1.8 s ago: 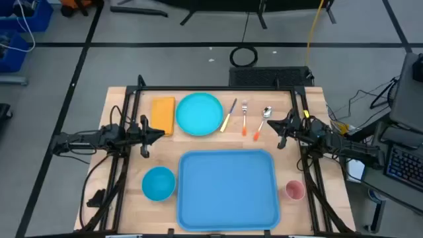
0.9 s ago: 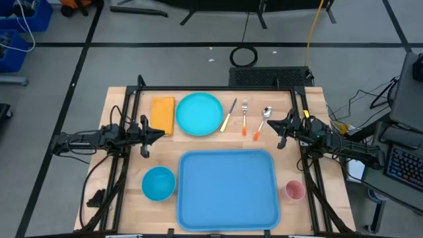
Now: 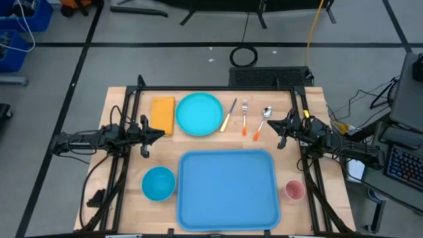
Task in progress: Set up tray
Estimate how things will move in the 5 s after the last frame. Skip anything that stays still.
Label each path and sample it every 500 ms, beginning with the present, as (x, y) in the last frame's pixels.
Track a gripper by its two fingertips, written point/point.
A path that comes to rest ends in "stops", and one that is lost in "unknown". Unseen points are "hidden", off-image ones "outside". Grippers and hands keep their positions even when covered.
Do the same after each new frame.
robot's right gripper: (266, 123)/(266, 123) (266, 123)/(266, 123) (267, 122)/(267, 122) (268, 120)/(268, 120) (265, 122)/(265, 122) (257, 136)/(257, 136) (248, 142)/(248, 137) (232, 141)/(233, 132) (221, 138)/(221, 129) (214, 140)/(213, 132) (211, 136)/(209, 128)

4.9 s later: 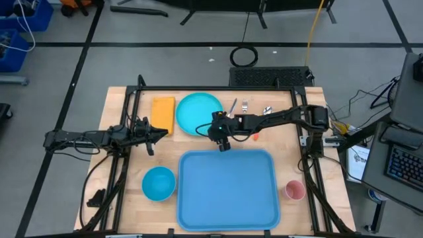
teal plate: (199, 114) (199, 114) (200, 113) (202, 111) (205, 110) (207, 109) (208, 105) (209, 104) (211, 110) (213, 119) (215, 130)
robot's right gripper: (211, 136)/(210, 128) (211, 134)/(209, 126) (211, 136)/(209, 128) (211, 134)/(210, 127) (210, 131)/(210, 130) (210, 127)/(210, 127) (209, 126)/(209, 126) (211, 125)/(211, 125) (215, 133)/(215, 133) (216, 143)/(216, 143) (219, 153)/(219, 153)

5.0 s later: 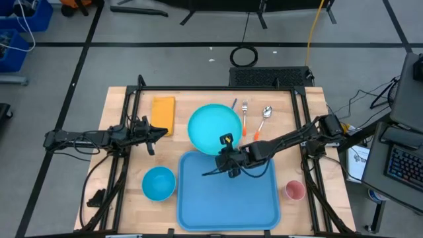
teal plate: (215, 130) (217, 140) (219, 151) (222, 161) (224, 169) (225, 175) (224, 180) (225, 185) (225, 187) stops
robot's right gripper: (219, 153)/(219, 153) (221, 165)/(221, 165) (225, 175)/(225, 175) (229, 185)/(229, 185) (232, 195)/(232, 195) (235, 201)/(235, 201) (234, 205)/(234, 205) (236, 210)/(236, 210) (237, 215)/(237, 215) (238, 217)/(238, 217) (240, 220)/(238, 215)

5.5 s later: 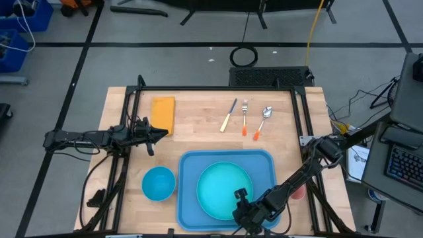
robot's right gripper: (238, 218)/(236, 213) (235, 220)/(232, 211) (225, 207)/(223, 198) (211, 203)/(208, 194) (203, 195)/(199, 186) (196, 192)/(192, 184) (185, 191)/(180, 184) (179, 192)/(173, 185) (178, 194)/(172, 187) stops

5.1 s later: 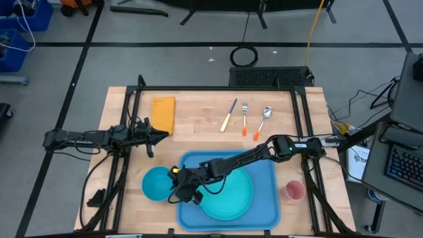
blue bowl: (159, 183) (160, 184) (164, 178) (175, 174) (186, 170) (197, 168) (209, 173) (222, 174) (223, 179) (224, 184) (224, 188)
robot's right gripper: (175, 194)/(171, 189) (174, 193)/(170, 189) (173, 191)/(173, 191) (176, 189)/(176, 189) (192, 183)/(192, 183) (201, 185)/(201, 185) (211, 190)/(211, 190) (223, 193)/(223, 193) (226, 201)/(226, 201) (226, 202)/(226, 202) (227, 206)/(227, 206)

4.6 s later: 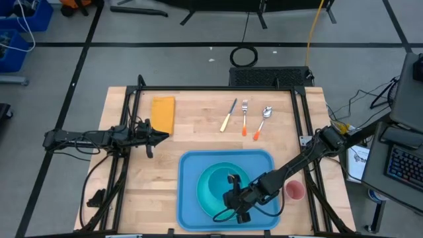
robot's right gripper: (226, 203)/(226, 203) (227, 207)/(227, 207) (227, 209)/(226, 205) (227, 210)/(225, 205) (224, 209)/(223, 202) (224, 209)/(222, 199) (227, 195)/(228, 184) (237, 173)/(241, 165) (261, 158)/(266, 152) (280, 166)/(285, 161) (290, 181)/(296, 177)

